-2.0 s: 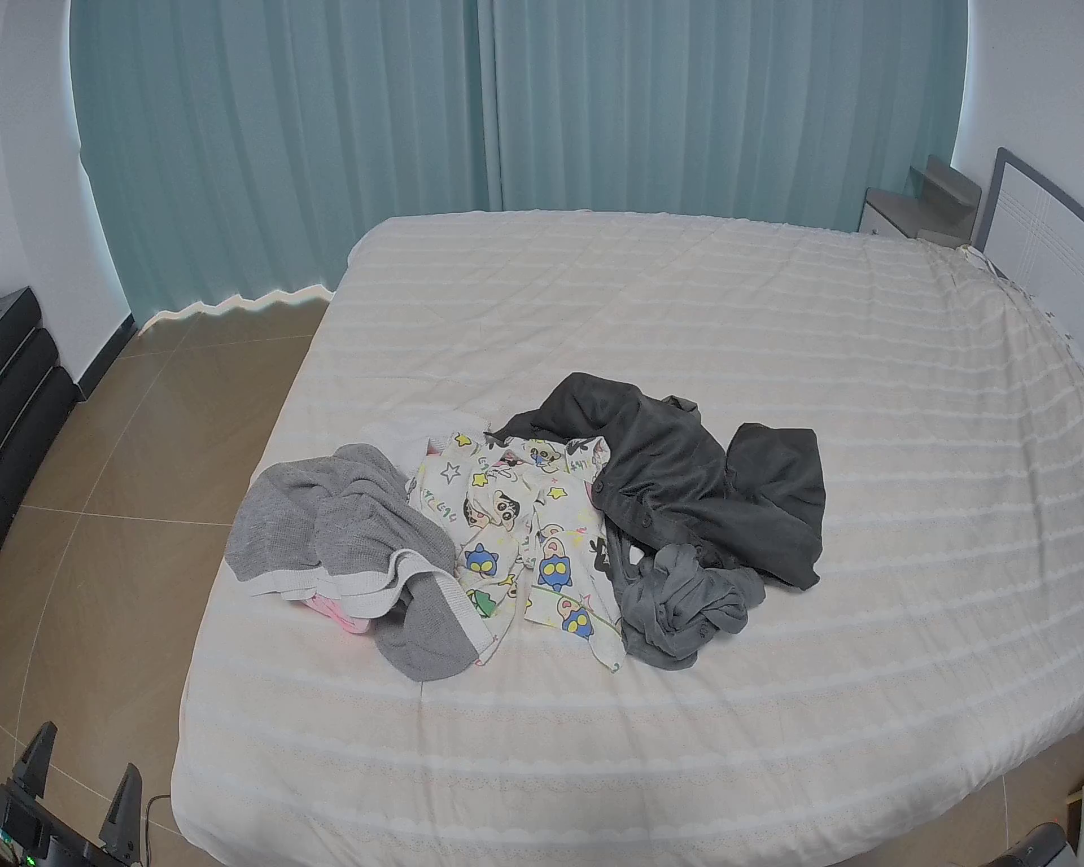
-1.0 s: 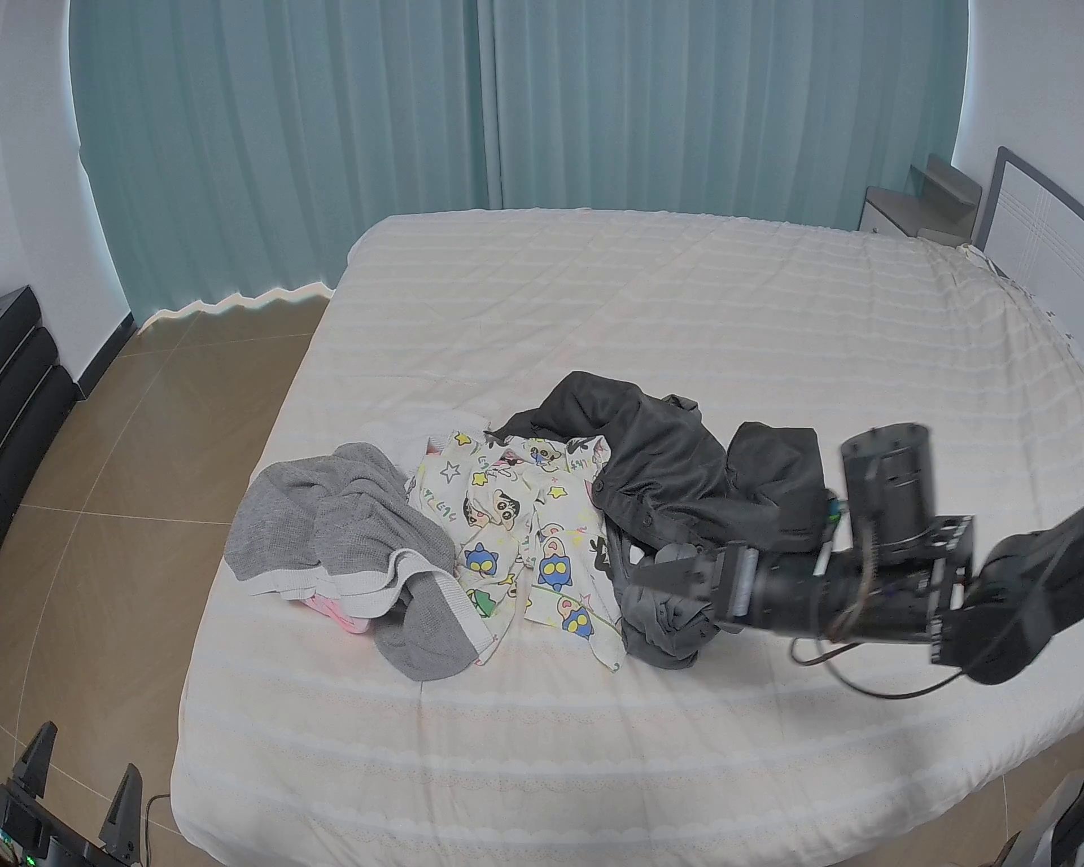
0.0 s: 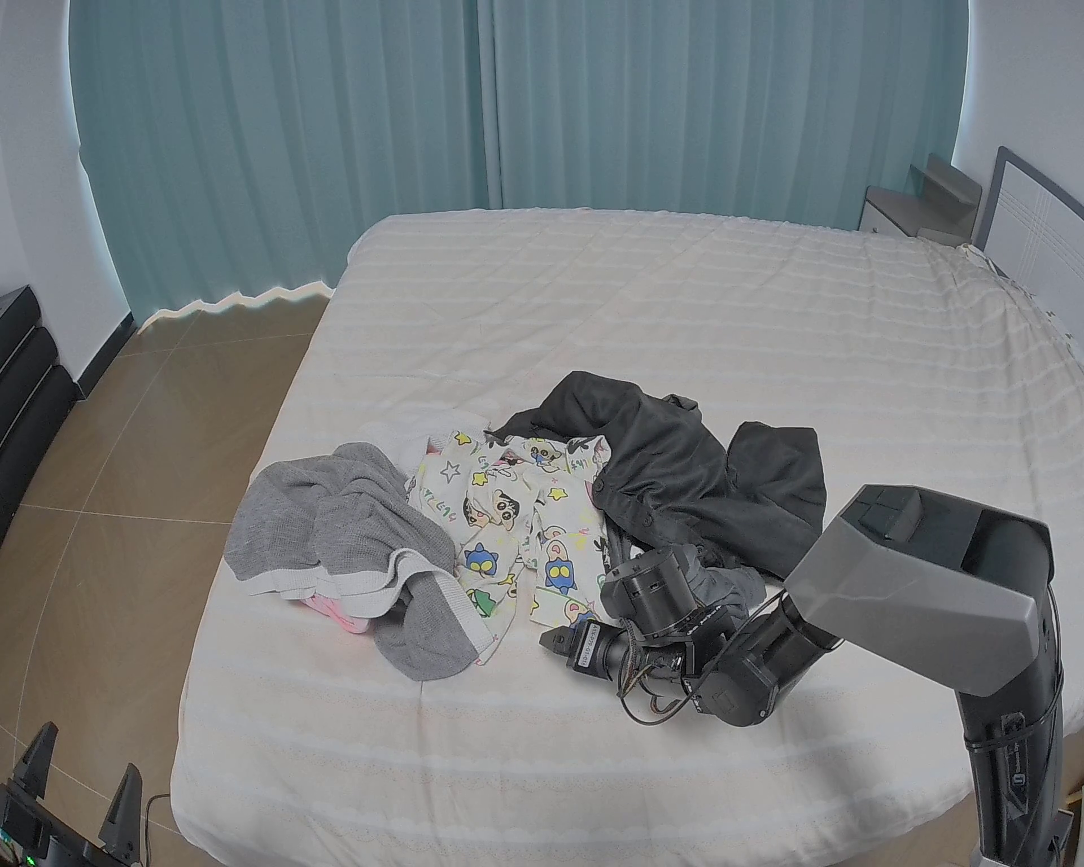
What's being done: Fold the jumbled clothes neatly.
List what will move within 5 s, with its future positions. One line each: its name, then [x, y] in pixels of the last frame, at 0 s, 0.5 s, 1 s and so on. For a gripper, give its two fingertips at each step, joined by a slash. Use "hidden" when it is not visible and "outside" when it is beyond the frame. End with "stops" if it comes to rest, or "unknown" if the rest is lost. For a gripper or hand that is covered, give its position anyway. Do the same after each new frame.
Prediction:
white cartoon-print pajama shirt: [518, 528] [518, 528] [518, 528] [518, 528] [518, 528] [521, 530] [534, 527] [552, 516] [601, 466] [584, 364] [571, 353]
robot's left gripper: [53, 731]/[129, 772] [53, 731]/[129, 772] [53, 731]/[129, 772] [53, 731]/[129, 772] [53, 731]/[129, 772] [53, 731]/[129, 772] [52, 730]/[129, 772] outside/[53, 732] [129, 640]/[200, 760] [358, 652]/[422, 759] [421, 630]/[506, 707]
robot's right gripper: [546, 630]/[618, 653] [576, 634]/[653, 656] [547, 620]/[623, 645] [556, 612]/[630, 643] [585, 633]/[592, 636] [599, 648]/[603, 649] [638, 599]/[642, 601] [696, 471]/[701, 474] [697, 252]/[701, 258] [569, 25]/[576, 35] [514, 2]/[521, 11]

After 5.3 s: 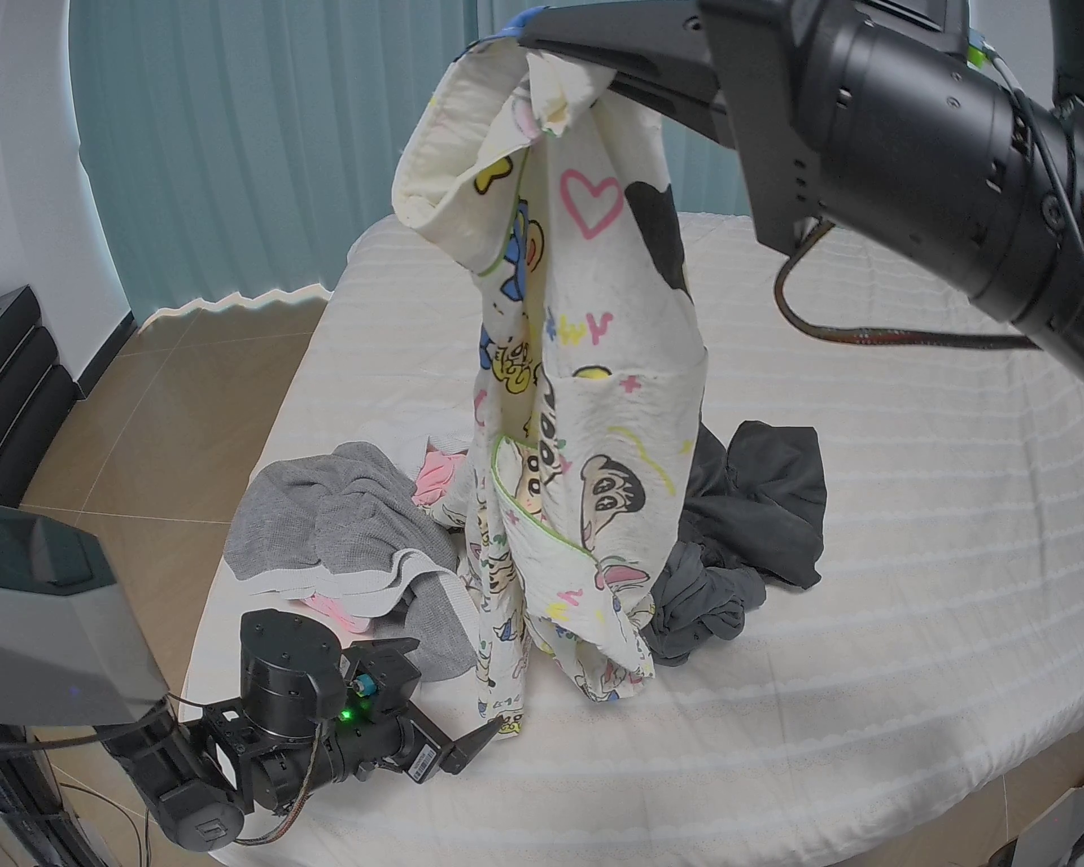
white cartoon-print pajama shirt: [562, 347] [579, 344] [589, 351] [592, 353] [612, 383] [644, 432] [708, 494] [619, 351] [574, 346] [558, 347] [562, 352]
robot's left gripper: [414, 643]/[493, 715] [440, 632]/[520, 692] [490, 652]/[573, 709] [481, 637]/[565, 690] [506, 613]/[569, 646] [502, 649]/[506, 651] [364, 486]/[369, 488] [217, 210]/[222, 208] [110, 183]/[114, 180] [80, 221]/[83, 219] [72, 227]/[76, 224]
robot's right gripper: outside/[546, 9] outside/[569, 4] [575, 9]/[582, 18] [579, 12]/[585, 22] [585, 10]/[590, 20] [698, 112]/[702, 119] [904, 214]/[906, 219] [997, 171]/[998, 176] [1035, 170]/[1036, 175] [1039, 160]/[1040, 165] [1058, 132]/[1058, 137]

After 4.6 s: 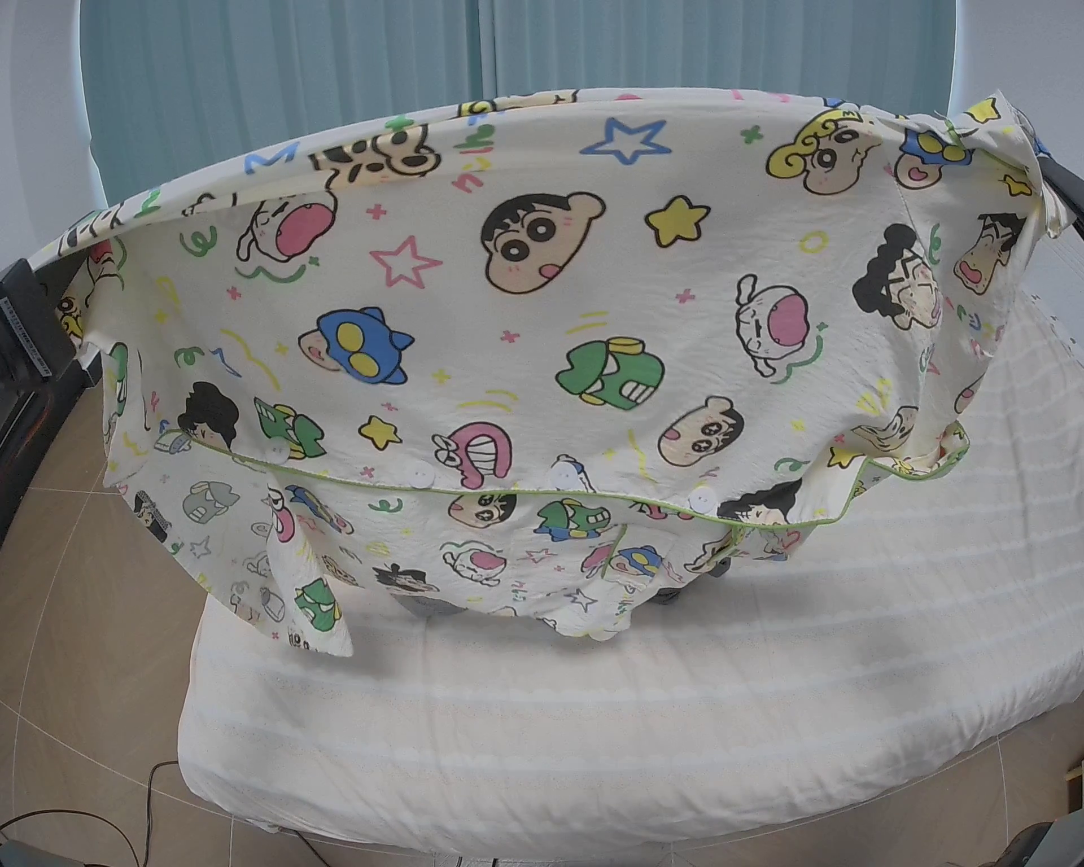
white cartoon-print pajama shirt: [556, 345] [563, 353] [567, 355] [566, 354] [565, 362] [564, 369] [567, 375] [570, 373] [575, 373] [579, 373] [586, 455]
robot's left gripper: [76, 225]/[80, 223] [72, 227]/[76, 224] [72, 227]/[76, 224] [72, 227]/[75, 224] [72, 228]/[75, 225] [73, 230]/[76, 228] [77, 242]/[81, 240] [78, 244]/[82, 242] [81, 252]/[84, 250] [75, 274]/[78, 273] [43, 342]/[46, 341]
robot's right gripper: [1044, 154]/[1044, 159] [1059, 134]/[1059, 140] [1065, 137]/[1065, 142] [1067, 140]/[1067, 146] [1060, 144]/[1060, 150] [1057, 151]/[1057, 156] [1056, 158]/[1056, 163] [1058, 154]/[1059, 159] [1062, 157]/[1062, 162] [1070, 160]/[1070, 165] outside

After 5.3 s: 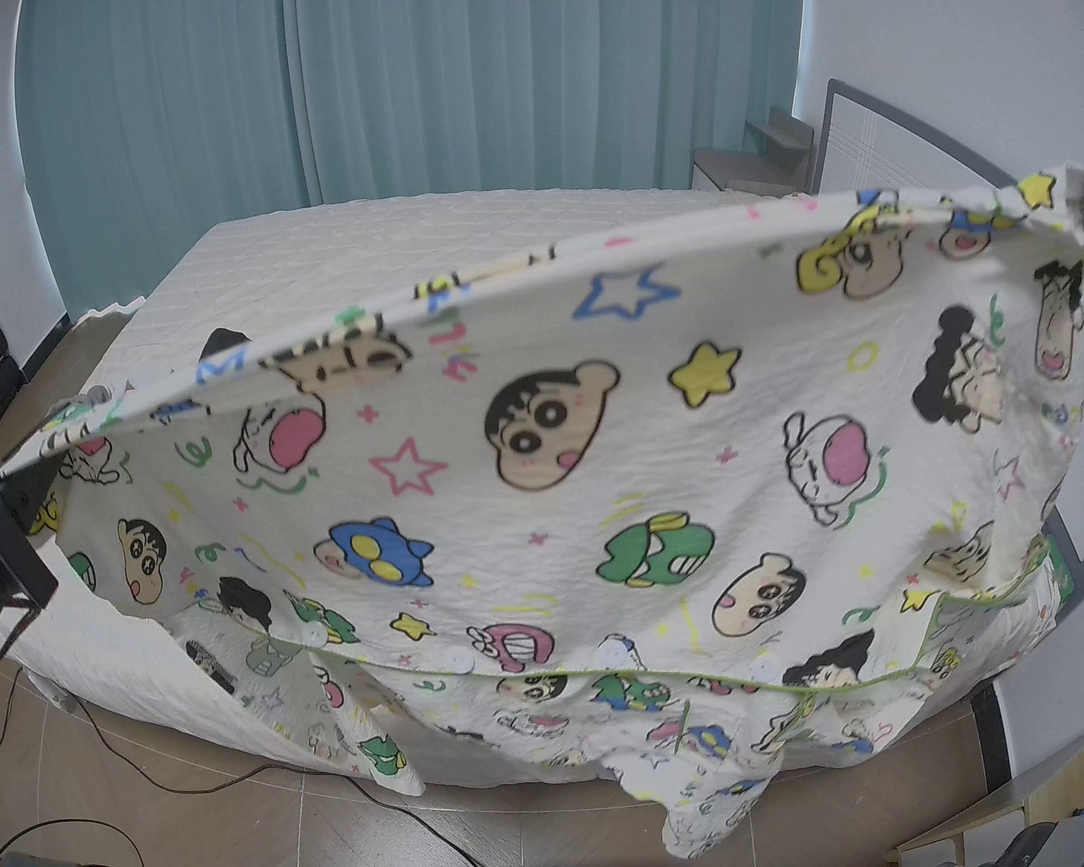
white cartoon-print pajama shirt: [589, 505] [579, 557] [582, 591] [585, 625] [578, 648] [570, 661] stops
robot's left gripper: [56, 418]/[59, 418] [153, 483]/[158, 484] [259, 452]/[264, 452] [335, 457]/[339, 456] [378, 470]/[382, 469] [356, 489]/[401, 480] [300, 467]/[366, 441] [284, 494]/[357, 465] [328, 688]/[406, 643] [365, 789]/[438, 744] [399, 779]/[469, 736]
robot's right gripper: outside [994, 291]/[995, 294] [928, 309]/[930, 312] [864, 349]/[867, 351] [818, 388]/[820, 390] [774, 405]/[801, 430] [774, 407]/[808, 457] [822, 421]/[855, 481] [890, 472]/[914, 536] [916, 460]/[932, 526] [924, 453]/[938, 520]

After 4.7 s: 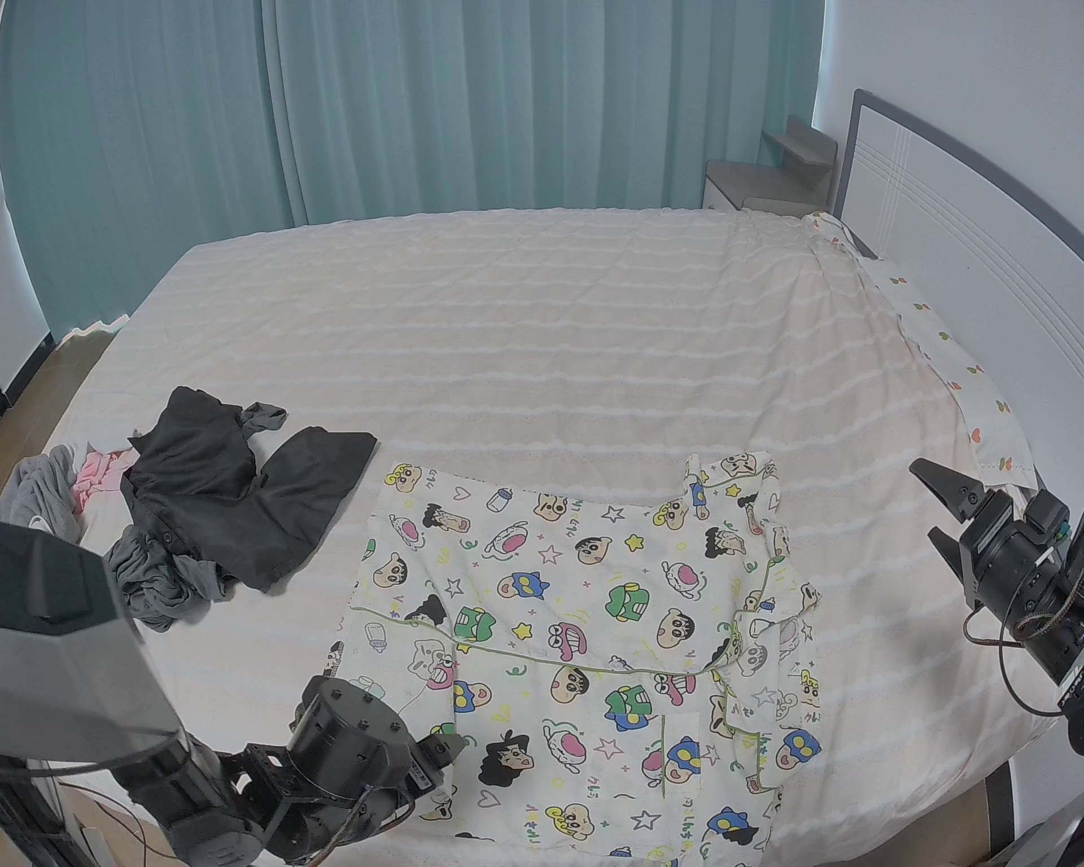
robot's left gripper: [384, 786]/[457, 742] [398, 786]/[468, 745] [413, 765]/[443, 746] [400, 742]/[403, 741] [340, 678]/[343, 676] [294, 630]/[296, 628] [302, 647]/[312, 639] [260, 655]/[308, 608] [268, 686]/[286, 626] [261, 718]/[262, 649] [257, 715]/[258, 646]
robot's right gripper: [920, 457]/[935, 523] [925, 452]/[938, 519] [922, 454]/[935, 520] [921, 455]/[935, 521] [923, 453]/[936, 519] [924, 452]/[937, 519] [923, 456]/[936, 523] [886, 523]/[907, 580] [824, 620]/[859, 648] [792, 617]/[826, 638] [781, 634]/[816, 652]

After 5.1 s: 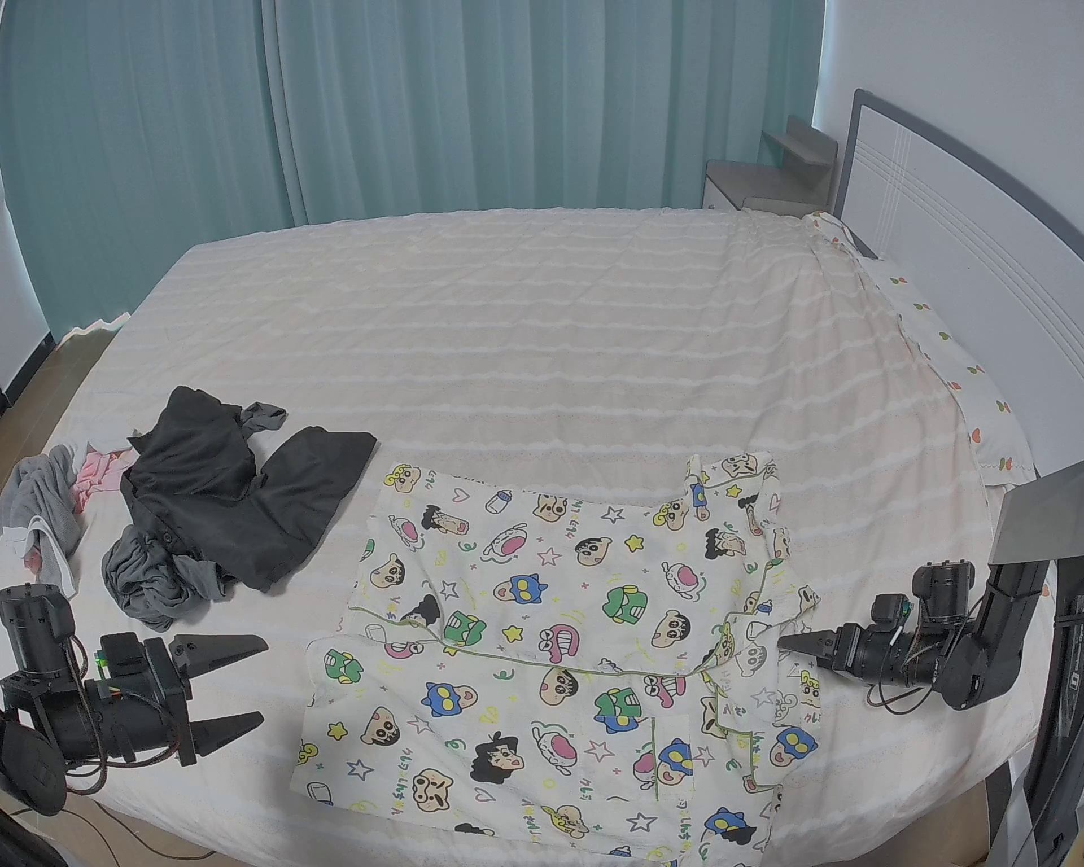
white cartoon-print pajama shirt: [561, 666] [561, 666] [567, 664] [588, 659] [603, 657] stops
robot's left gripper: [256, 714]/[257, 646] [253, 712]/[253, 643] [251, 711]/[251, 642] [251, 711]/[252, 643] [251, 712]/[252, 643] [253, 712]/[253, 644] [254, 670]/[280, 604] [350, 602]/[398, 542] [372, 604]/[431, 561] [375, 604]/[436, 566] [407, 599]/[411, 597]
robot's right gripper: [779, 636]/[815, 654] [796, 650]/[799, 651] [829, 626]/[830, 627] [876, 590]/[878, 591] [885, 594]/[886, 595] [886, 588]/[895, 597] [884, 564]/[916, 592] [881, 561]/[915, 588] [872, 565]/[906, 591] stops

